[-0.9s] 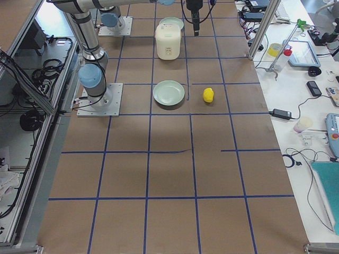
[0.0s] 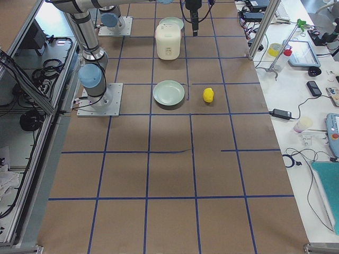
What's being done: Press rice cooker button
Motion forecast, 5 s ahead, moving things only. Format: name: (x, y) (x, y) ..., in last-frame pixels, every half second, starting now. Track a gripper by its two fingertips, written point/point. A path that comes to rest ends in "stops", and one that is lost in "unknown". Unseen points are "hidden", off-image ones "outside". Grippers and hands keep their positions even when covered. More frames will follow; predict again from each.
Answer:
white rice cooker lid: (168, 30) (168, 30) (168, 30) (168, 30) (168, 30) (168, 30) (168, 30) (168, 29) (168, 28) (168, 24) (168, 19)
robot gripper: (194, 36)/(196, 36) (191, 33)/(193, 33) (186, 31)/(188, 31) (179, 31)/(180, 31) (171, 32)/(172, 32) (167, 32)/(169, 32) (165, 33)/(167, 33) (167, 32)/(169, 32) (170, 30)/(171, 30) (178, 31)/(179, 31) (187, 33)/(189, 33)

